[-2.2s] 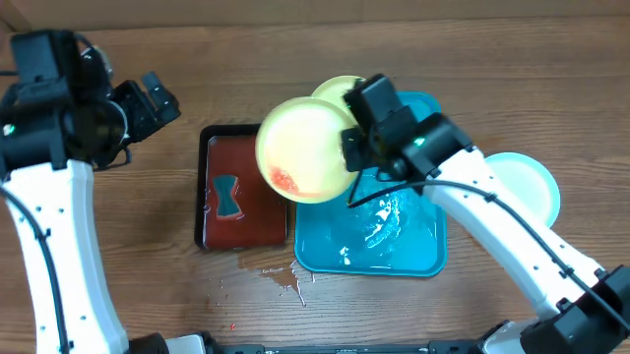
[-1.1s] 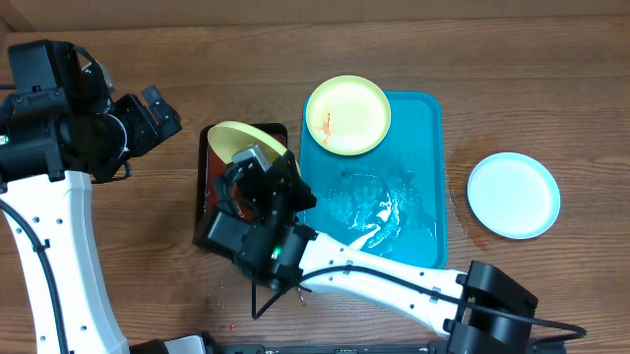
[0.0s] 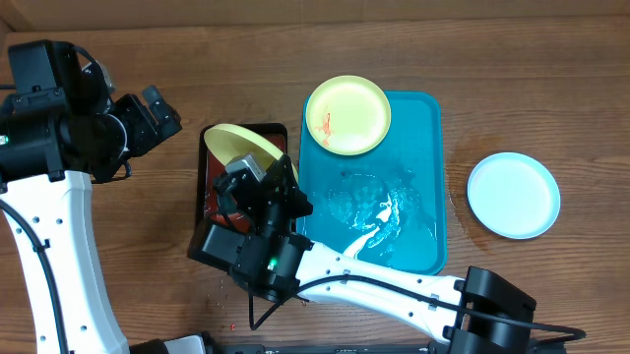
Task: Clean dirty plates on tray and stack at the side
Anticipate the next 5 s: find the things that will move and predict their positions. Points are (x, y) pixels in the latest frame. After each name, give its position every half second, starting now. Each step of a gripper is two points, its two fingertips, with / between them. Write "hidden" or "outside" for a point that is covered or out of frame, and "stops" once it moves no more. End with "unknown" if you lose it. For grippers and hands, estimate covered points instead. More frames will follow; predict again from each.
yellow plate: (251, 159) (260, 148) (357, 78) (443, 124) (510, 186) (515, 196) stops
yellow plate: (348, 115) (348, 115) (348, 115) (348, 115) (348, 115) (348, 115) (348, 115) (348, 127) (368, 140) (360, 180) (355, 195)
robot's left gripper: (129, 151)/(176, 117) (129, 151)/(176, 117) (129, 151)/(176, 117) (128, 151)/(175, 117) (128, 151)/(175, 117) (128, 151)/(175, 117) (128, 151)/(175, 117) (128, 151)/(175, 117) (128, 151)/(175, 117) (128, 151)/(175, 117) (158, 147)/(202, 126)
robot's right gripper: (293, 160)/(293, 160) (304, 150)/(304, 150) (379, 100)/(379, 100) (560, 175)/(560, 175) (532, 207)/(548, 231) (462, 139)/(488, 149) (375, 110)/(409, 108) (391, 123)/(391, 123) (421, 124)/(421, 124) (406, 186)/(406, 186) (399, 195)/(414, 199)

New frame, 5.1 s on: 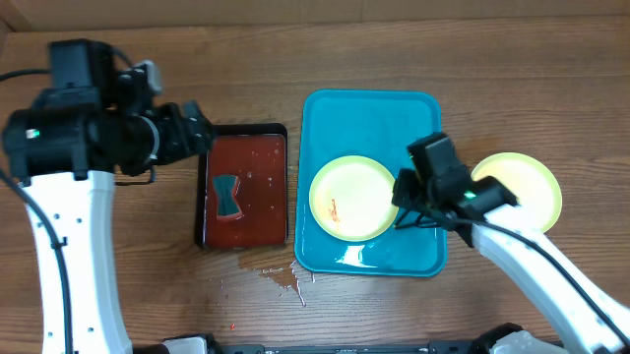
green and red sponge: (227, 197) (227, 197) (227, 197) (228, 200) (224, 182) (226, 183) (236, 172) (268, 172) (316, 181) (336, 192) (348, 200)
robot's left gripper: (172, 149)/(217, 133) (198, 188)/(239, 176) (219, 201)/(240, 196) (229, 207)/(229, 207) (223, 183)/(223, 183) (225, 185)/(225, 184) (231, 170)/(232, 170) (238, 181)/(239, 181) (315, 144)/(316, 144) (334, 196)/(334, 196) (333, 194)/(333, 194)
robot's right gripper: (399, 182)/(417, 185) (406, 185)/(423, 186) (397, 198)/(413, 197) (407, 186)/(423, 186) (397, 186)/(420, 184) (396, 197)/(396, 198) stops

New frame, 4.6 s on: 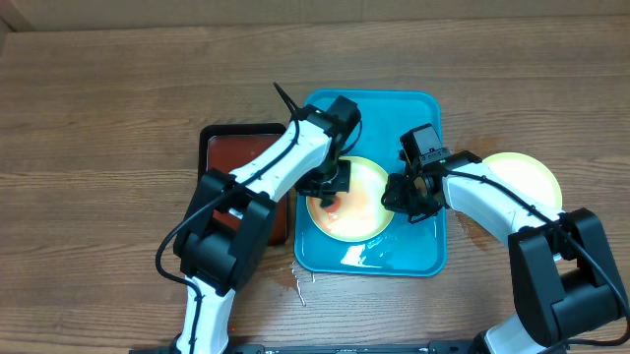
yellow plate: (350, 199) (350, 199) (350, 199) (350, 199) (349, 199) (348, 199) (348, 199) (346, 200) (346, 200) (355, 201) (303, 163)
green and red sponge: (330, 196) (352, 201) (349, 217) (353, 213) (357, 208) (352, 204) (313, 199) (286, 184) (245, 195) stops
robot's left gripper: (324, 196)/(324, 196) (347, 192)/(348, 192) (348, 217)/(348, 217) (309, 198)/(309, 198) (347, 184)/(347, 184) (346, 211)/(347, 211) (307, 205)/(307, 205) (275, 170)/(275, 169) (230, 190)/(231, 190) (217, 199)/(257, 186) (154, 145)/(205, 119)
robot's right gripper: (396, 202)/(397, 202) (396, 202)/(397, 202) (397, 204)/(397, 204) (395, 204)/(396, 204) (395, 205)/(395, 205) (395, 205)/(395, 205) (394, 205)/(394, 205) (393, 205)/(393, 205) (392, 205)/(393, 205) (399, 209)/(399, 209) (356, 143)/(356, 143)

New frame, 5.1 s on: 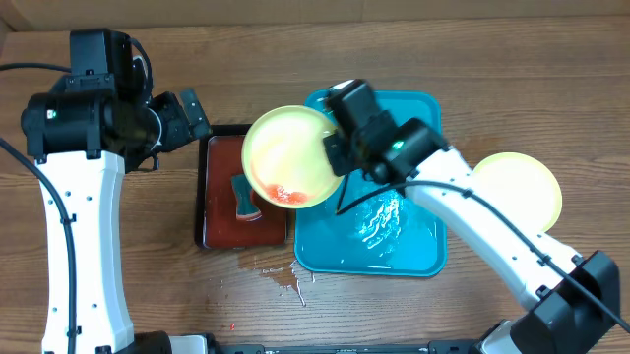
yellow plate: (293, 156) (271, 157) (252, 158) (249, 159) (247, 161) (246, 161) (246, 161) (248, 163) (252, 163) (354, 104) (482, 144)
robot's right gripper: (345, 142)/(345, 142) (315, 148)/(315, 148) (301, 157)/(302, 157) (297, 163)/(297, 163) (298, 163)/(298, 163) (298, 163)/(298, 163) (297, 163)/(298, 163) (296, 164)/(297, 164) (303, 161)/(303, 161) (399, 118)/(399, 118) (526, 180)/(526, 180)

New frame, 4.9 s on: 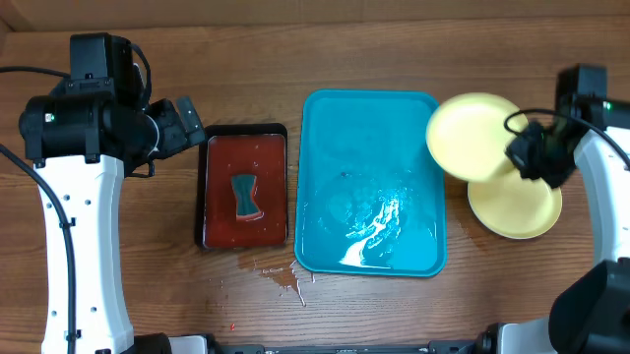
yellow plate: (477, 138) (511, 186) (514, 194) stops
robot's left gripper: (144, 155)/(198, 129) (144, 155)/(198, 129) (144, 155)/(198, 129) (144, 155)/(197, 129) (144, 155)/(197, 129) (144, 155)/(197, 129) (144, 155)/(197, 129) (144, 155)/(197, 129) (144, 155)/(197, 129) (146, 155)/(199, 129) (155, 107)/(223, 101)
robot's right gripper: (521, 168)/(521, 168) (537, 222)/(539, 224) (529, 209)/(540, 226) (427, 178)/(470, 166) (416, 197)/(459, 179) (456, 188)/(514, 172) (446, 211)/(499, 196) (439, 207)/(490, 192) stops

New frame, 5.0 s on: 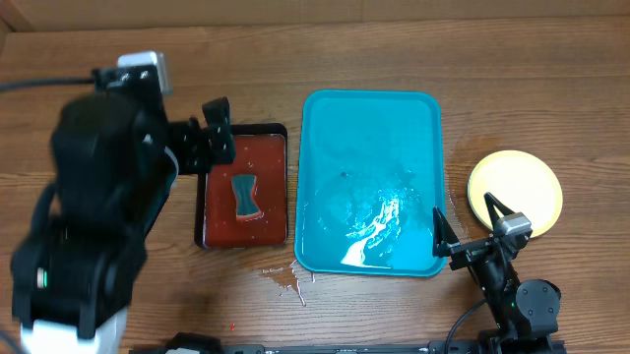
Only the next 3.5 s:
robot's left gripper: (155, 107)/(223, 101) (181, 169)/(243, 182) (200, 194)/(255, 209) (211, 206)/(261, 217) stops

